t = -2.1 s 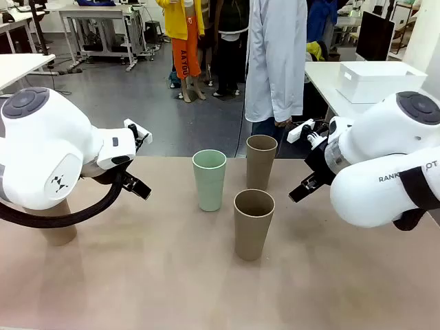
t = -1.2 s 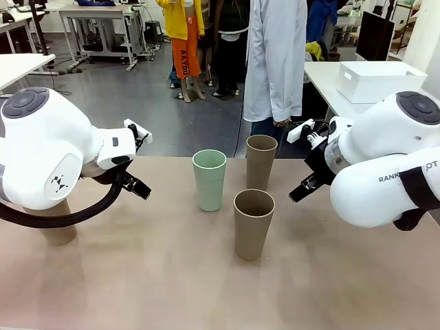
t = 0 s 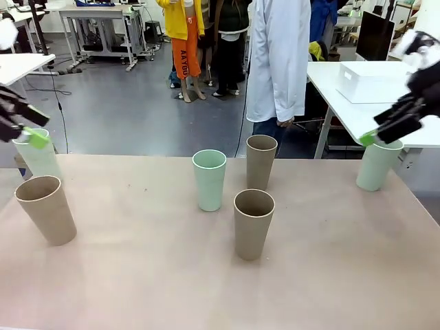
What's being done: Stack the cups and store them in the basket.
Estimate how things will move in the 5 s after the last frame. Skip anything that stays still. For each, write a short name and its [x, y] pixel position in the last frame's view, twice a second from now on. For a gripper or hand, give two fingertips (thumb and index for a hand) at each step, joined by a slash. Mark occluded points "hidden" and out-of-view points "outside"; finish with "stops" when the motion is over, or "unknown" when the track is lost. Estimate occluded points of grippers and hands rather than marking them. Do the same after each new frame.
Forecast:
hand on the left: [293, 122]/[288, 125] [293, 122]/[288, 125] [293, 122]/[288, 125] [293, 122]/[288, 125] [283, 121]/[279, 124] [261, 122]/[256, 124] [232, 135]/[226, 136] [193, 150]/[186, 150] [179, 149]/[172, 150] [178, 152]/[172, 153] [183, 153]/[176, 154]
robot's left gripper: [49, 144]/[50, 123] [36, 168]/[48, 143] [41, 152]/[51, 127] stops
robot's right gripper: [372, 124]/[358, 142] [409, 136]/[405, 153] [427, 140]/[430, 157] [426, 143]/[429, 159] stops

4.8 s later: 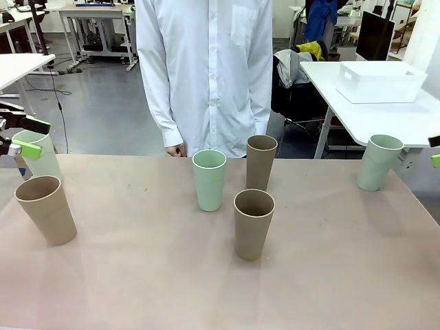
robot's left gripper: [40, 153]/[49, 129] [40, 153]/[49, 129] [40, 115]/[46, 99] [3, 79]/[17, 68] outside outside outside outside outside outside [9, 154]/[16, 139]
robot's right gripper: [428, 145]/[431, 161] [428, 145]/[431, 161] [411, 118]/[410, 128] [408, 96]/[410, 99] [424, 117]/[433, 123] [424, 117]/[433, 123] [423, 134]/[430, 145] [404, 154]/[410, 168] [390, 157]/[393, 170] [390, 159]/[393, 171] [387, 163]/[390, 176]

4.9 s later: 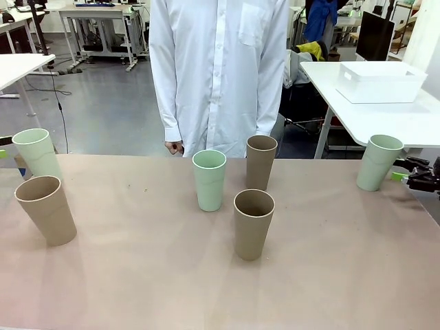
green cup: [39, 155] [39, 155] [39, 155] [39, 155] [39, 155] [39, 155] [42, 155] [45, 155] stops
robot's left gripper: [6, 153]/[12, 139] [15, 156]/[21, 142] [19, 159]/[25, 145] [19, 161]/[27, 148] [22, 167]/[33, 153] [29, 167]/[38, 153] [34, 168]/[44, 154] [40, 167]/[50, 153] [45, 168]/[54, 154] [48, 168]/[58, 154] [51, 166]/[62, 152]
robot's right gripper: [388, 163]/[390, 175] [388, 161]/[390, 174] [387, 162]/[390, 174] [386, 163]/[390, 175] [386, 165]/[390, 176] [385, 164]/[390, 176] [379, 163]/[384, 174] [371, 161]/[376, 171] [359, 162]/[364, 172] stops

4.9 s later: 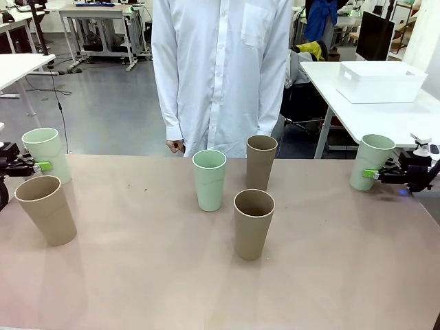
green cup: [48, 155] [48, 155] [48, 155] [48, 155] [48, 155] [48, 156] [47, 155] [46, 154] [22, 110] [20, 98] [22, 116]
green cup: [371, 162] [371, 162] [371, 162] [371, 162] [370, 162] [370, 162] [370, 161] [371, 161] [384, 129] [386, 135] [386, 144]
robot's left gripper: [51, 166]/[61, 153] [53, 166]/[63, 153] [52, 166]/[62, 153] [52, 167]/[62, 154] [53, 167]/[62, 154] [59, 163]/[64, 157] [53, 166]/[62, 155] [51, 163]/[60, 151] [25, 116]/[35, 105] [24, 108]/[36, 98] [24, 126]/[41, 113]
robot's right gripper: [357, 163]/[362, 173] [356, 163]/[362, 172] [357, 163]/[362, 173] [357, 162]/[363, 172] [356, 161]/[362, 170] [355, 162]/[358, 167] [357, 160]/[362, 169] [358, 158]/[363, 166] [369, 127]/[373, 135] [368, 137]/[371, 145] [367, 143]/[372, 153]

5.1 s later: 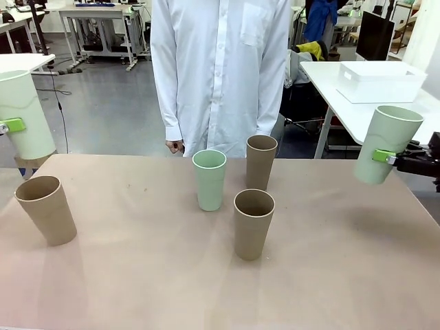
green cup: [22, 115] [41, 126] [59, 137] [66, 147] [69, 154] [71, 159] stops
green cup: [386, 144] [374, 144] [361, 144] [358, 146] [356, 152] [353, 159] stops
brown cup: [48, 210] [48, 210] [48, 210] [48, 210] [48, 210] [48, 210] [48, 210] [48, 210] [48, 210] [68, 195] [82, 89]
brown cup: [261, 162] [261, 162] [261, 162] [261, 162] [261, 162] [261, 162] [261, 162] [261, 162] [261, 162] [270, 140] [322, 71]
hand on the left: [183, 151]/[176, 152] [183, 152]/[176, 152] [182, 152]/[175, 153] [182, 153]/[175, 153] [182, 153]/[175, 153] [182, 153]/[175, 153] [183, 152]/[175, 153] [181, 146]/[173, 148] [102, 168]/[80, 174] [89, 166]/[61, 171] [98, 63]/[58, 68]
hand on the right: outside outside outside outside outside outside outside outside [243, 138]/[265, 151] [259, 111]/[277, 126] [307, 41]/[334, 43]
robot's left gripper: [24, 125]/[41, 112] [44, 133]/[64, 117] [70, 156]/[91, 135] [72, 165]/[93, 143] [79, 177]/[97, 154] stops
robot's right gripper: [367, 144]/[372, 153] [362, 141]/[367, 151] [340, 142]/[348, 156] [337, 144]/[344, 158] [335, 154]/[341, 168] [334, 157]/[339, 171] stops

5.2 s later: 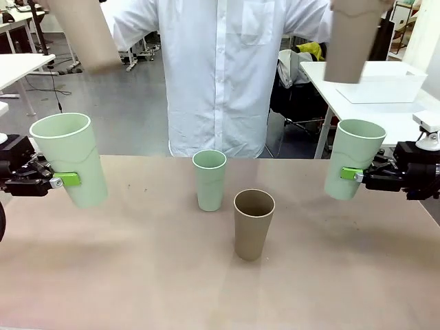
brown cup: [82, 26] [52, 58] [55, 105] [61, 133] stops
brown cup: [352, 36] [374, 71] [368, 112] [360, 136] stops
green cup: [209, 180] [209, 180] [209, 180] [209, 180] [208, 178] [205, 168] [183, 107] [110, 20] [47, 30] [49, 66] [51, 102]
brown cup: [252, 224] [252, 224] [252, 224] [252, 224] [251, 220] [247, 197] [286, 113] [364, 21] [382, 51] [375, 81] [369, 112]
hand on the left: [96, 0]/[48, 6] [78, 19]/[13, 14] [82, 72]/[12, 66] [90, 102]/[17, 98] [163, 75]/[124, 73] [192, 118]/[168, 119] [192, 86]/[170, 88] [165, 0]/[134, 0] outside outside [85, 65]/[3, 60]
hand on the right: [331, 7]/[368, 0] [350, 44]/[399, 30] [345, 86]/[390, 83] [338, 107]/[383, 109] [297, 97]/[323, 84] [256, 139]/[279, 138] [231, 165]/[252, 170] outside [353, 19]/[401, 12] [346, 43]/[406, 44] [339, 67]/[411, 75]

